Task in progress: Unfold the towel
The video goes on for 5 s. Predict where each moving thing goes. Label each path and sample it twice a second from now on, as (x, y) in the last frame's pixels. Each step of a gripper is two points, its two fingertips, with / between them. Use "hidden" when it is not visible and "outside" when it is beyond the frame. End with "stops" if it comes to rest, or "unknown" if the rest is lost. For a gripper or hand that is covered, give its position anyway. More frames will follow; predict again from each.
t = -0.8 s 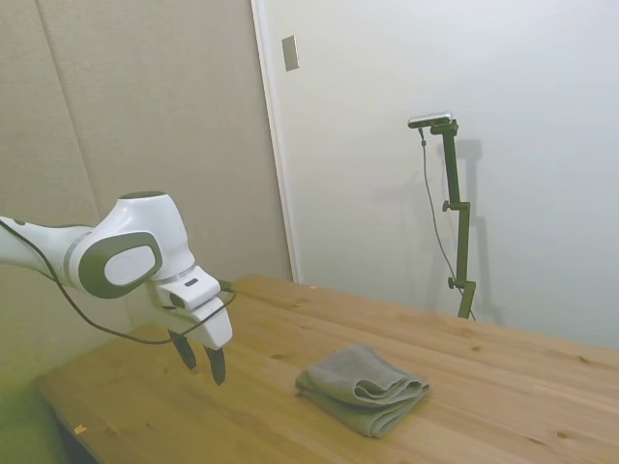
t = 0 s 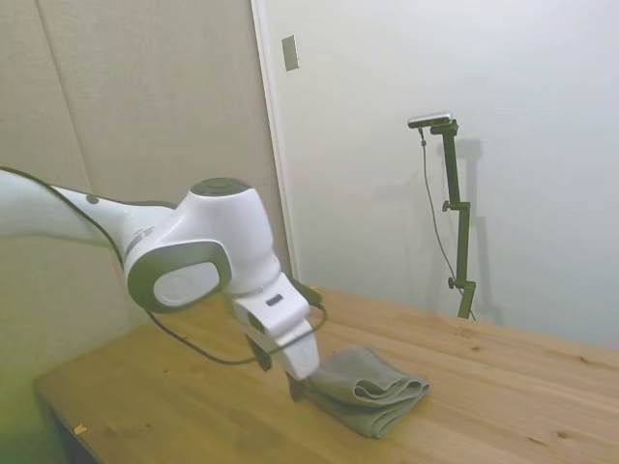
gray towel: (362, 390) (362, 390) (362, 390) (362, 389) (360, 386) (360, 388) (360, 389) (359, 386) (352, 377) (341, 369) (340, 372)
gripper: (308, 402)/(279, 372) (374, 406)/(339, 370) (380, 421)/(346, 382) (372, 412)/(339, 377) (368, 404)/(340, 374) (359, 401)/(343, 383) (356, 399)/(355, 398) (347, 368)/(347, 368) (311, 322)/(311, 322) (278, 316)/(278, 316) (270, 326)/(270, 326)

